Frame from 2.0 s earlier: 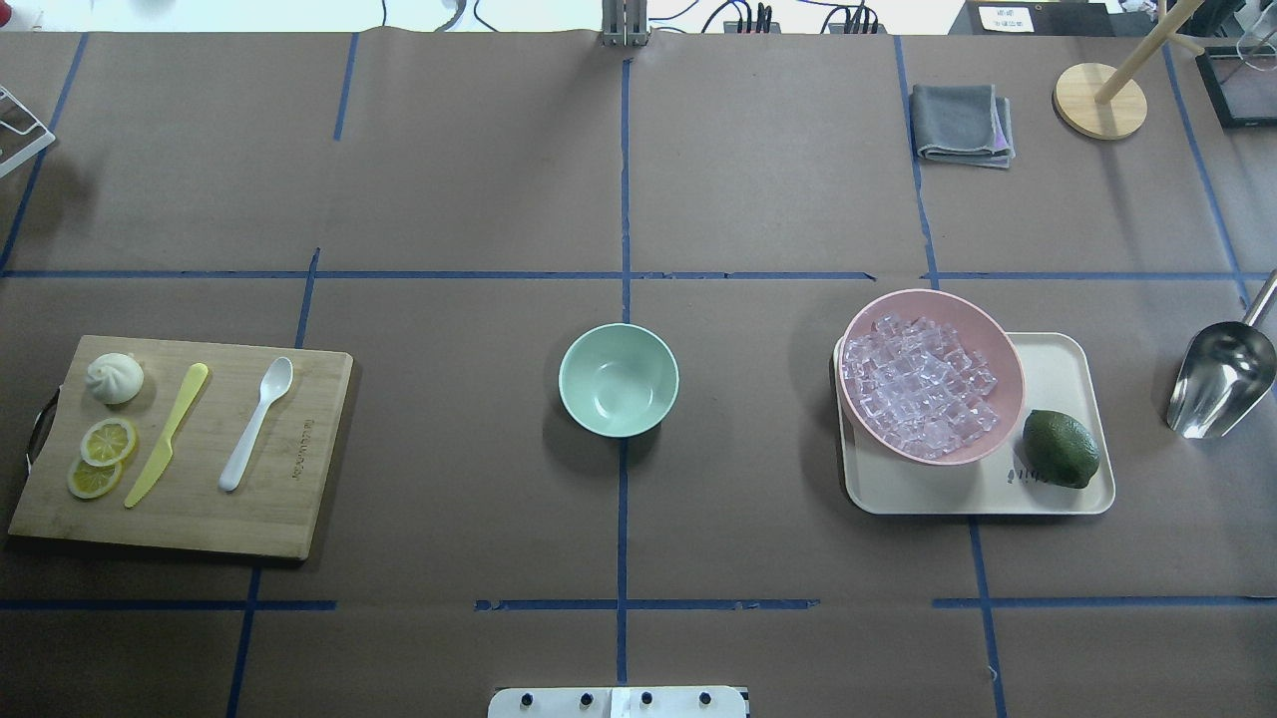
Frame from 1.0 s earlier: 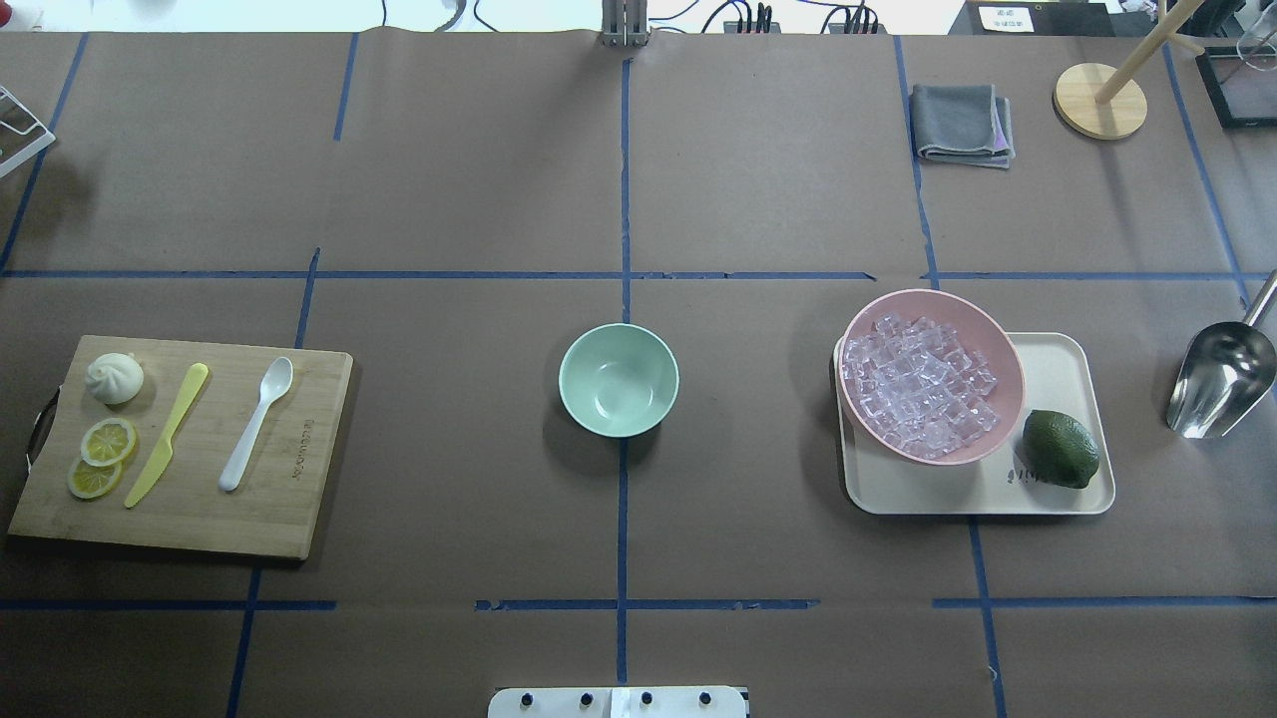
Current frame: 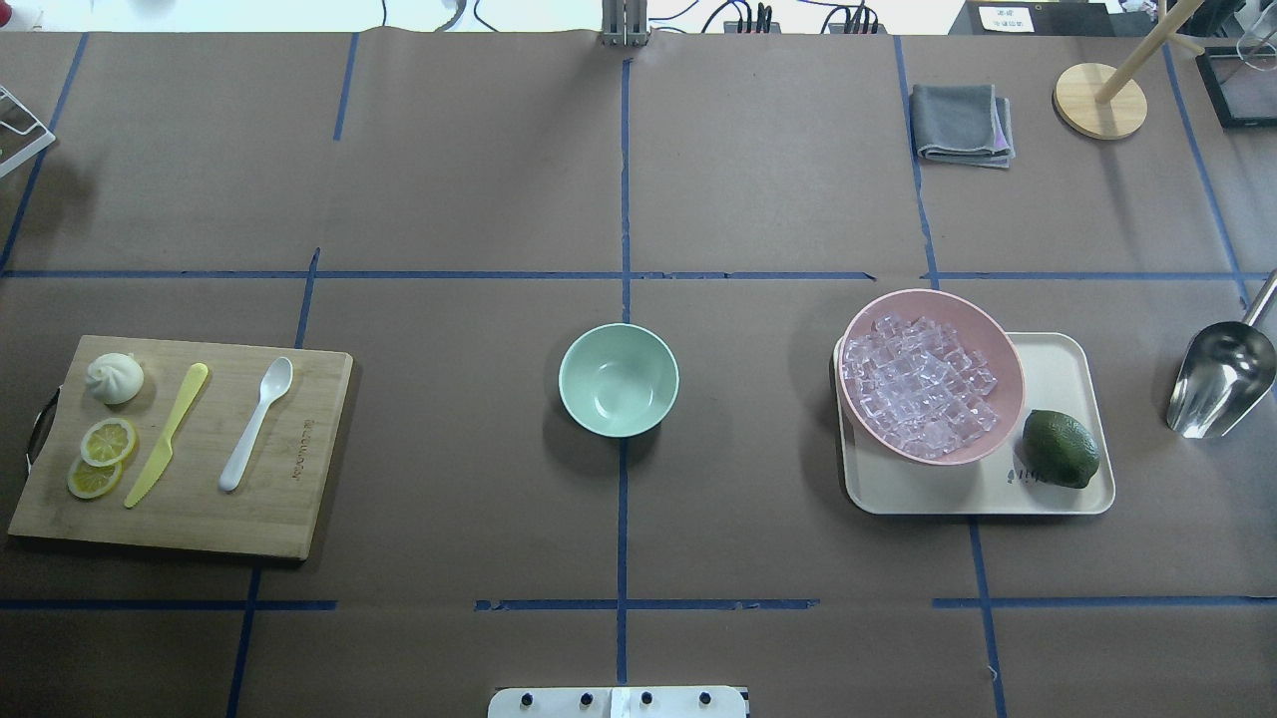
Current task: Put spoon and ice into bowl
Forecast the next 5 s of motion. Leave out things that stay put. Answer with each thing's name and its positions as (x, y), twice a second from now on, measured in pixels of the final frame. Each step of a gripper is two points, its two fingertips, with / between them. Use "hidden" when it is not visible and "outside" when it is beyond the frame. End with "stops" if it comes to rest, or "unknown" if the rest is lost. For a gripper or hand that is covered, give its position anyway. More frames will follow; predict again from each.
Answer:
white plastic spoon: (257, 421) (257, 421) (257, 421) (257, 421) (257, 421) (257, 421) (263, 421) (304, 407) (522, 398) (596, 407) (612, 405)
robot's left gripper: outside (80, 344)/(138, 361) (184, 391)/(244, 413) (209, 414)/(266, 439) (224, 425)/(277, 450) (238, 430)/(272, 446) (255, 433)/(267, 439) (312, 415)/(325, 421) (513, 411)/(528, 414) (586, 422)/(601, 425) (600, 420)/(615, 424)

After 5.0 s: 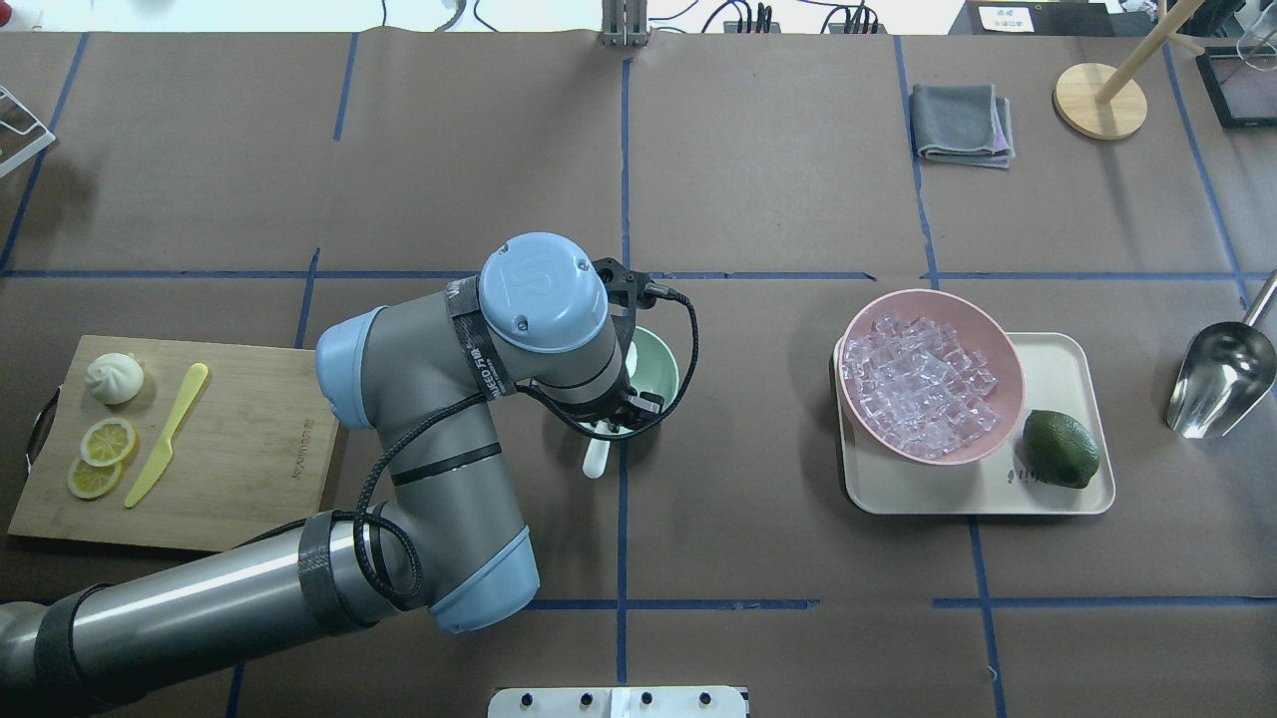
clear ice cube: (902, 355) (902, 355) (902, 355) (902, 355) (902, 355) (902, 355) (902, 355) (854, 350) (798, 345) (747, 344) (627, 371)
robot's left gripper: (601, 420)/(616, 423) (595, 412)/(626, 419) (574, 363)/(630, 375) (486, 323)/(542, 335) (463, 325)/(522, 338) (462, 327)/(523, 340) (463, 329)/(524, 343) (463, 329)/(525, 342) (457, 323)/(519, 337) (369, 343)/(439, 359) (322, 348)/(398, 364)
robot's right gripper: outside outside (1198, 292)/(1251, 287) (1016, 273)/(1087, 278) (897, 314)/(974, 328) (895, 344)/(971, 362) (895, 361)/(965, 376) (910, 368)/(946, 375) (874, 348)/(897, 354) (694, 342)/(716, 351) (611, 356)/(633, 364)

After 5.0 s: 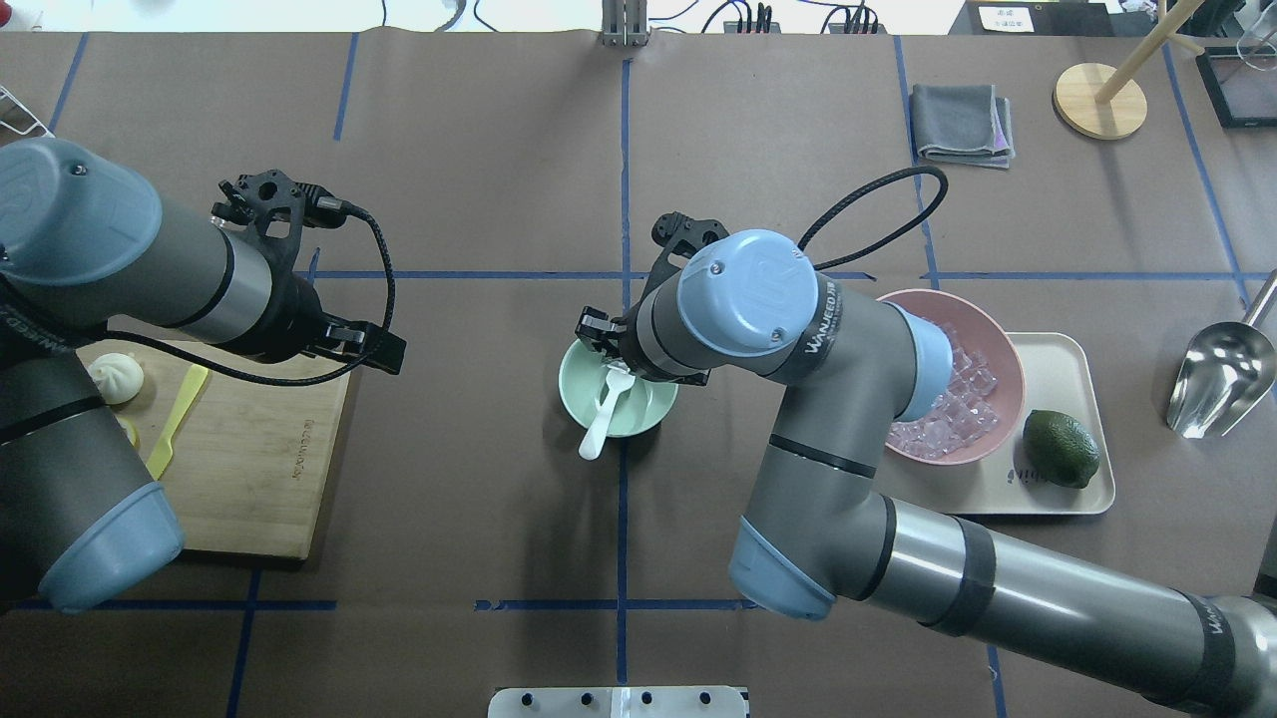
robot's left gripper: (322, 349)/(398, 364) (325, 353)/(401, 366) (304, 345)/(382, 358) (182, 310)/(260, 336) outside/(23, 295) outside outside outside outside outside outside
robot's right gripper: (611, 356)/(633, 365) (598, 354)/(652, 376) (690, 295)/(764, 327) (968, 283)/(1045, 300) (1238, 296)/outside outside outside outside outside outside outside

